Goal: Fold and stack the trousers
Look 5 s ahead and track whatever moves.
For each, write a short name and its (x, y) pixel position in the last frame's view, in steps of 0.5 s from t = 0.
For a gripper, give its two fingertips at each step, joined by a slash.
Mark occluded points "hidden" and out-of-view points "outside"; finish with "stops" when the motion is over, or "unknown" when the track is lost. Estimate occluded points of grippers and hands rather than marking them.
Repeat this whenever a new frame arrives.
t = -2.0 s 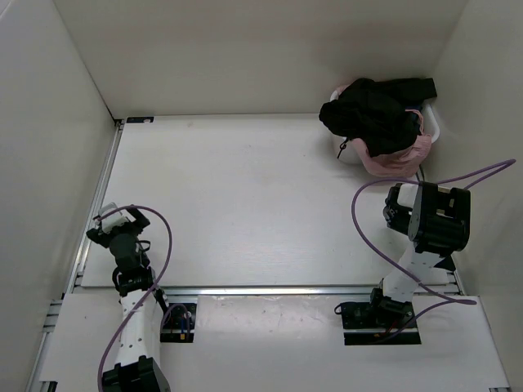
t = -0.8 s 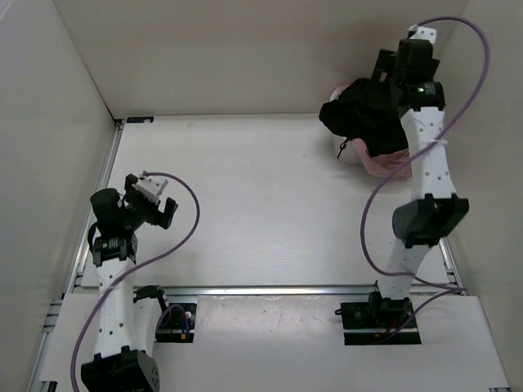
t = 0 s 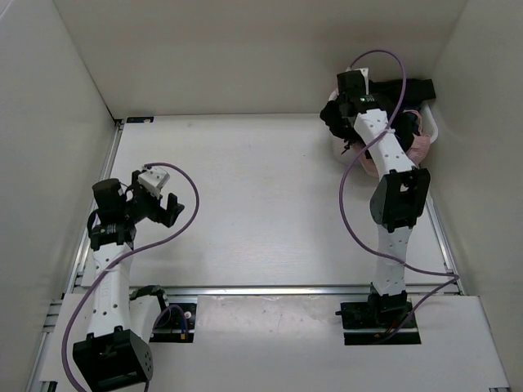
black trousers: (374, 112) (332, 103) (233, 139) (243, 181) (256, 200) (256, 200) (255, 182) (248, 185) (250, 186) (252, 186) (254, 188)
robot's left gripper: (162, 190)/(184, 205) (160, 189)/(182, 203) (121, 160)/(153, 167) (136, 160)/(164, 174) (164, 214)/(180, 232) (196, 242)/(203, 259) (173, 193)/(173, 193) (132, 168)/(152, 176) (162, 197)/(181, 206) (187, 215)/(203, 227) (201, 207)/(201, 207)
robot's right gripper: (360, 122)/(360, 122) (301, 64)/(301, 64) (220, 63)/(220, 63) (313, 110)/(326, 117) (294, 169)/(321, 176) (286, 169)/(311, 172) (315, 211)/(315, 211) (277, 215)/(301, 210) (292, 150)/(315, 159) (306, 168)/(310, 169) (322, 156)/(322, 156)

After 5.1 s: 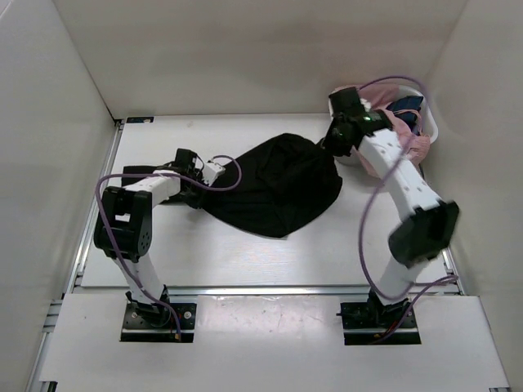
black trousers: (255, 188) (248, 201) (253, 209) (253, 210) (252, 205) (242, 194) (249, 224) (252, 226) (252, 223) (252, 206) (252, 211)
robot's left gripper: (200, 207)/(200, 207) (140, 200)/(140, 200) (119, 225)/(132, 228) (140, 206)/(156, 201) (148, 202)/(148, 202) (97, 207)/(103, 207) (91, 249)/(110, 246) (88, 242)/(107, 235) (108, 232)/(108, 232) (103, 170)/(110, 170) (119, 194)/(130, 192)
robot's right gripper: (327, 152)/(327, 152) (364, 199)/(364, 199) (379, 250)/(379, 250) (378, 248)/(378, 248) (380, 217)/(380, 217) (382, 214)/(382, 214) (380, 246)/(380, 246) (405, 245)/(405, 245) (402, 243)/(402, 243) (400, 239)/(400, 239) (396, 241)/(396, 241)

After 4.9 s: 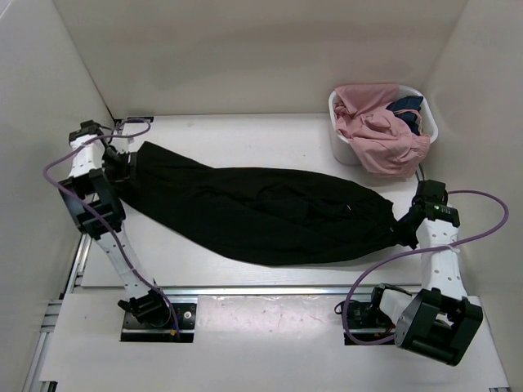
black trousers: (252, 211) (255, 214) (258, 216) (257, 218) (256, 226) stops
robot's left gripper: (125, 189)/(139, 187) (115, 205)/(131, 200) (132, 192)/(132, 192) (106, 191)/(106, 191) (98, 238)/(98, 238) (111, 208)/(117, 207) (89, 238)/(94, 237) (97, 249)/(103, 247) (106, 240)/(113, 238) (114, 228)/(122, 226) (107, 216)/(125, 213)
robot's right gripper: (397, 240)/(397, 240) (394, 244)/(394, 244) (395, 245)/(395, 245) (393, 239)/(412, 260) (377, 253)/(390, 273) (383, 262)/(383, 262) (385, 256)/(385, 256) stops

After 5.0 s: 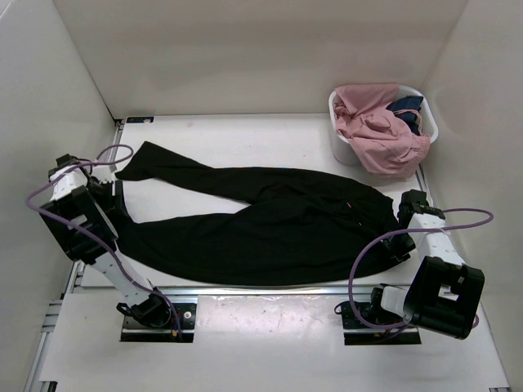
black trousers: (253, 226) (253, 226) (253, 226) (256, 213) (257, 219) (252, 232) (252, 234) (252, 234) (252, 238) stops
robot's left gripper: (110, 217)/(127, 215) (101, 237)/(109, 234) (99, 235)/(112, 230) (105, 232)/(105, 232) (98, 232)/(98, 232) (90, 264)/(103, 263) (84, 171)/(110, 173) (137, 172)/(157, 174) (144, 198)/(147, 199) (109, 192)/(133, 192) (123, 207)/(140, 202)
robot's right gripper: (385, 257)/(385, 257) (385, 257)/(385, 257) (386, 256)/(386, 256) (393, 235)/(393, 235) (404, 246)/(404, 246) (401, 267)/(408, 284) (403, 213)/(420, 237) (379, 208)/(391, 223) (383, 227)/(383, 227) (388, 201)/(404, 219) (385, 210)/(394, 221)

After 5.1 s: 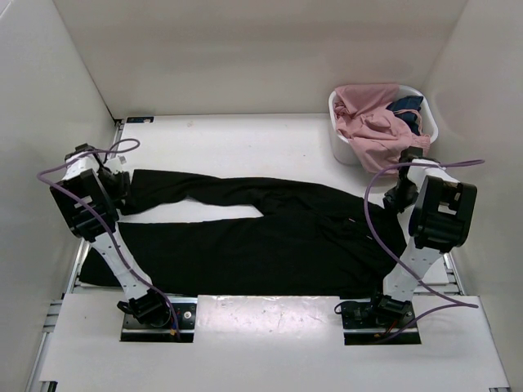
robot's left gripper: (126, 209)/(136, 206) (109, 177)/(109, 177) (108, 217)/(115, 217) (96, 221)/(114, 219) (114, 184)/(135, 182) (131, 186)/(131, 186) (121, 161)/(122, 161) (117, 202)/(139, 201) (131, 185)/(131, 185) (115, 184)/(138, 182) (112, 200)/(133, 195)
robot's right gripper: (388, 214)/(391, 217) (400, 204)/(400, 204) (402, 207)/(402, 207) (397, 210)/(397, 211) (396, 213)/(397, 213) (401, 202)/(401, 203) (400, 198)/(400, 198) (396, 197)/(396, 197) stops

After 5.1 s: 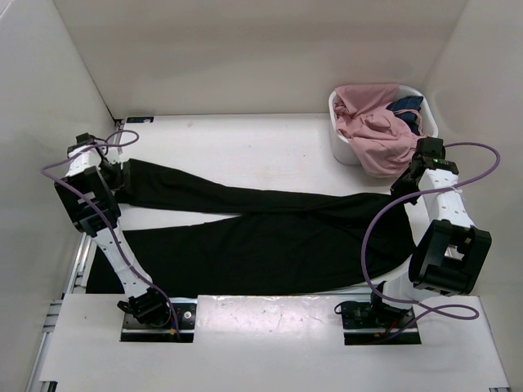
black trousers: (248, 238) (248, 240) (247, 252) (245, 256) (244, 261) (244, 262) (244, 261) (245, 251) (249, 222) stops
robot's left gripper: (115, 199)/(132, 196) (110, 189)/(110, 189) (84, 247)/(84, 247) (93, 281)/(93, 281) (83, 278)/(83, 278) (70, 282)/(90, 280) (113, 254)/(129, 257) (124, 247)/(138, 250) (133, 227)/(148, 230) stops
robot's right gripper: (395, 199)/(396, 199) (397, 195)/(397, 196) (398, 236)/(398, 237) (397, 265)/(397, 265) (408, 265)/(408, 265) (400, 256)/(416, 282) (345, 235)/(361, 241) (350, 234)/(366, 240) (352, 201)/(376, 213) (375, 235)/(391, 258) (382, 234)/(382, 234)

